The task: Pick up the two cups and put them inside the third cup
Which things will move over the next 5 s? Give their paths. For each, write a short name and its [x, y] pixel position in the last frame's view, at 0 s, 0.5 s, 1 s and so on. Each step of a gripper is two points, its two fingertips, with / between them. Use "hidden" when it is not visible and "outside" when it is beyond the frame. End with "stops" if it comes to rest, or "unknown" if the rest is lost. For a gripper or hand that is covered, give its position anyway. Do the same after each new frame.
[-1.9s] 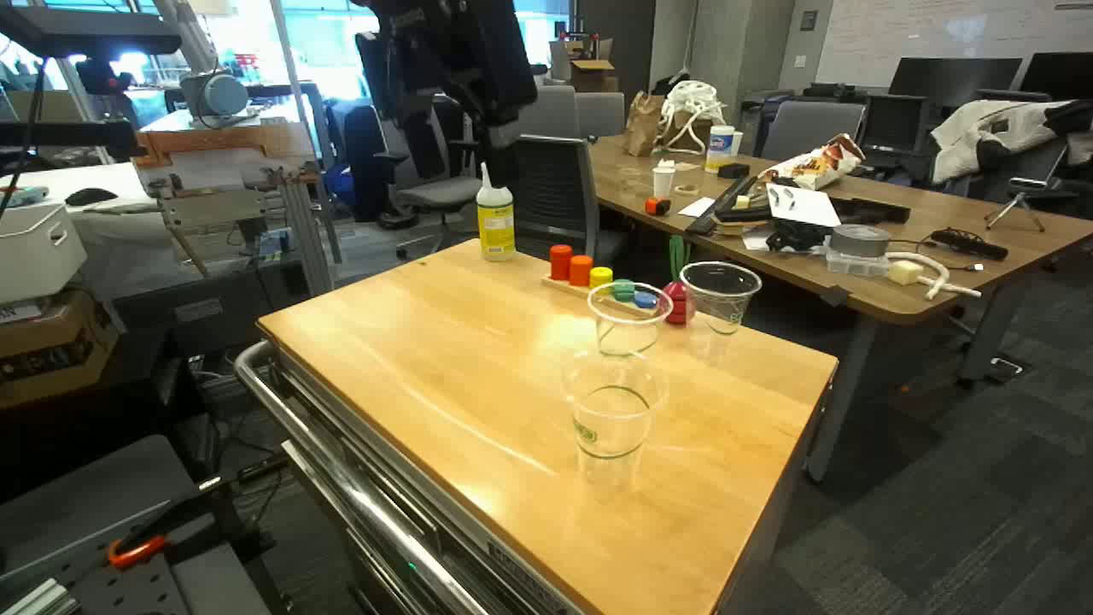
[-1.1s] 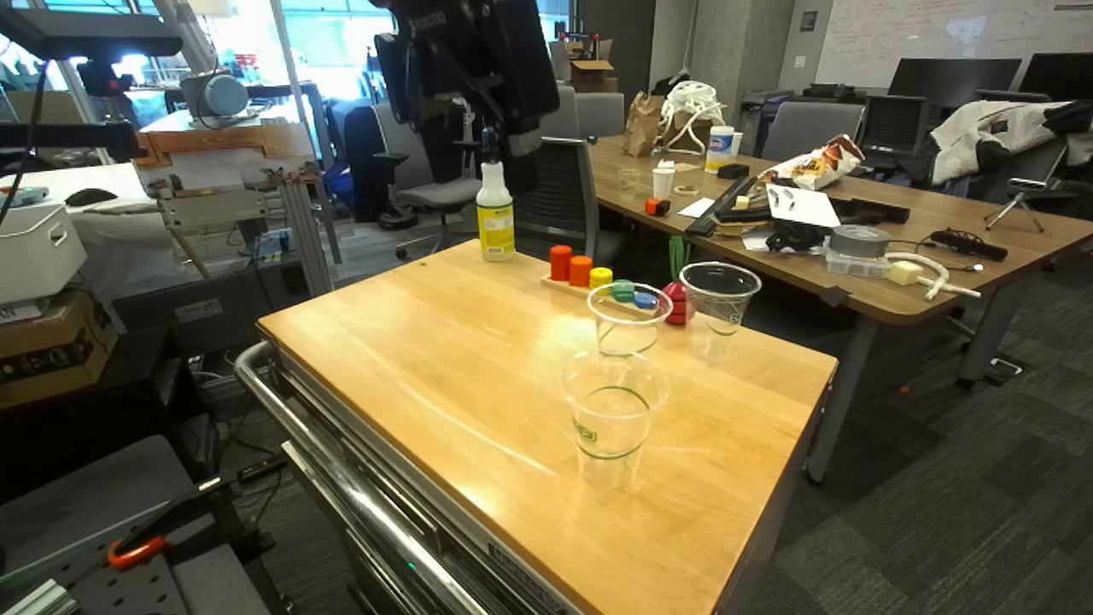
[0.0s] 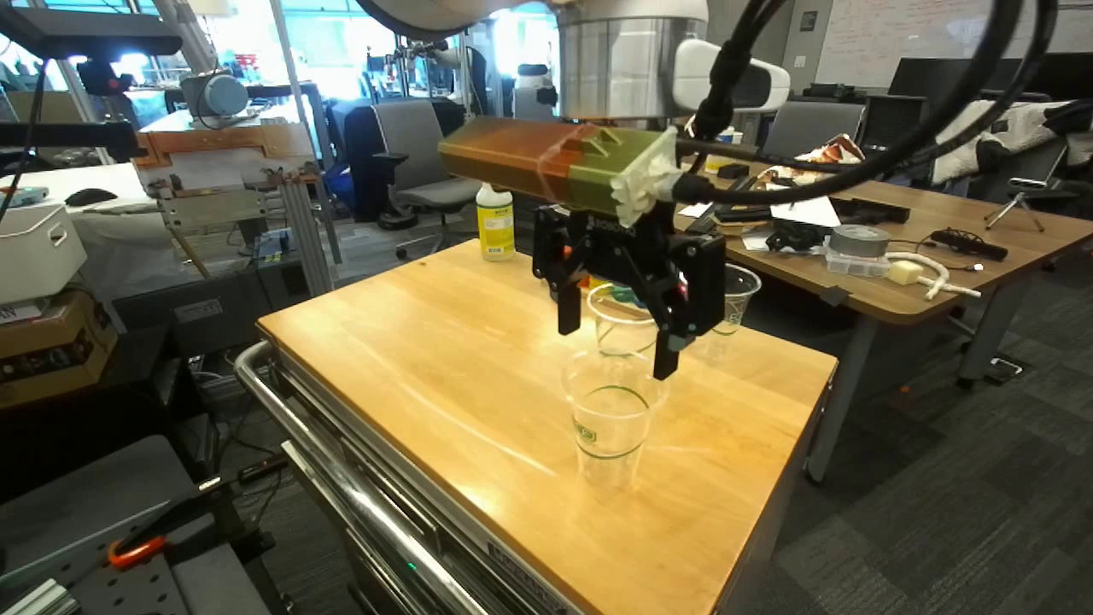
clear plastic cup: [611, 420] [611, 420] [617, 411] [622, 400] [636, 380] [687, 215] [653, 221] [632, 264] [618, 299] [629, 325] [627, 329]
gripper: [664, 374]/[574, 336] [688, 430]/[595, 389] [681, 442]/[633, 413] [650, 407]/[646, 404] [676, 388]/[672, 384] [738, 194]/[732, 192] [691, 198]/[686, 196] [665, 250]/[661, 248] [652, 291]/[648, 289] [676, 300]/[647, 290] [707, 311]/[632, 300]

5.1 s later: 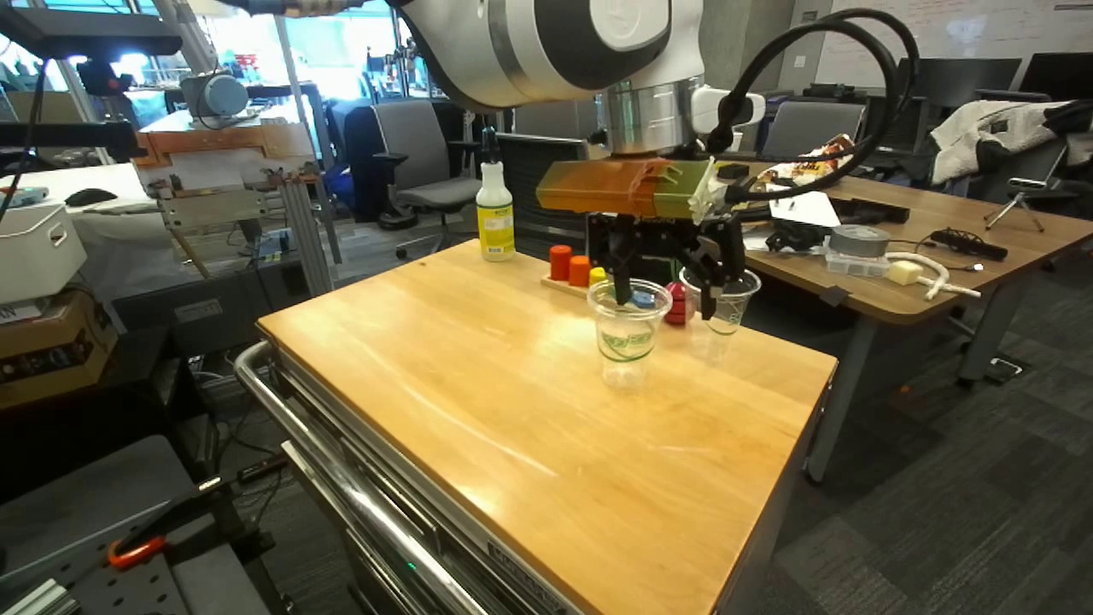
clear plastic cup: [627, 330] [626, 331] [602, 327] [599, 326] [605, 278] [629, 211] [668, 195] [706, 186] [726, 198] [726, 216] [723, 233]
clear plastic cup: [627, 333] [626, 334] [604, 332] [601, 333] [606, 285] [630, 218] [669, 200] [708, 191] [728, 203] [728, 221] [725, 238]
gripper: [706, 315]/[628, 303] [683, 334]/[620, 322] [638, 337]/[619, 330] [618, 331]/[612, 328] [630, 261]/[623, 258] [659, 172]/[652, 169] [693, 173]/[687, 171] [735, 158]/[730, 156] [754, 182]/[748, 179] [761, 201]/[755, 198] [749, 221]/[744, 218]

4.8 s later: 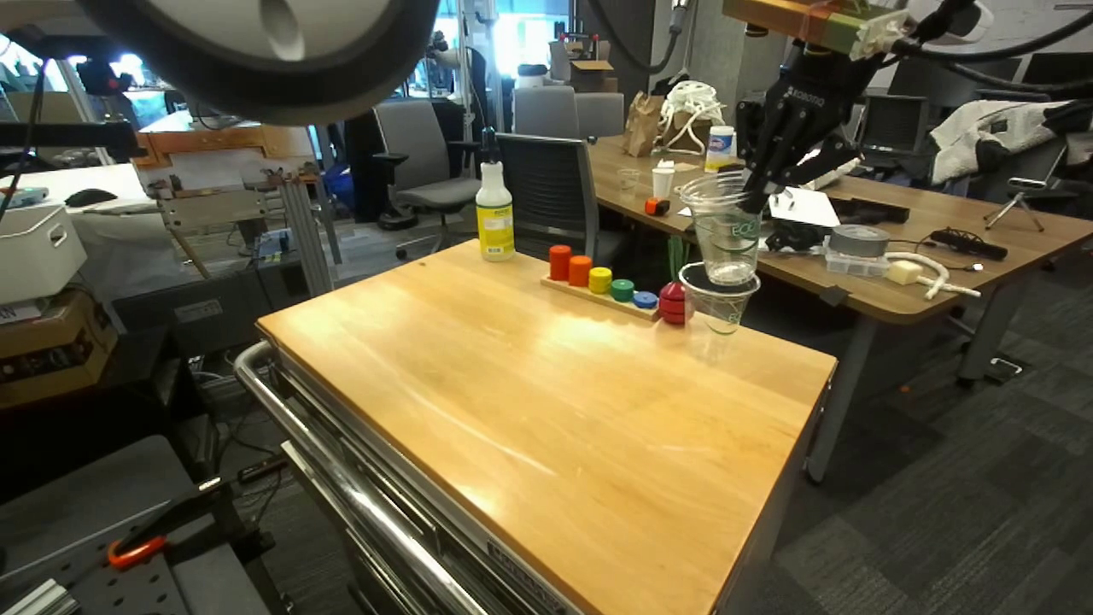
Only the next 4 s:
clear plastic cup: [726, 227] [719, 242] [713, 256] [712, 264] [713, 270] [708, 290] [716, 307] stops
clear plastic cup: [728, 232] [720, 247] [713, 261] [712, 269] [713, 276] [707, 294] [714, 311] stops
gripper: [752, 215]/[747, 212] [747, 227]/[742, 224] [738, 248]/[733, 245] [736, 256]/[731, 252] [740, 261]/[736, 258] [725, 276]/[721, 272] [741, 287]/[709, 258] [773, 281]/[715, 239] [859, 125]/[768, 114]

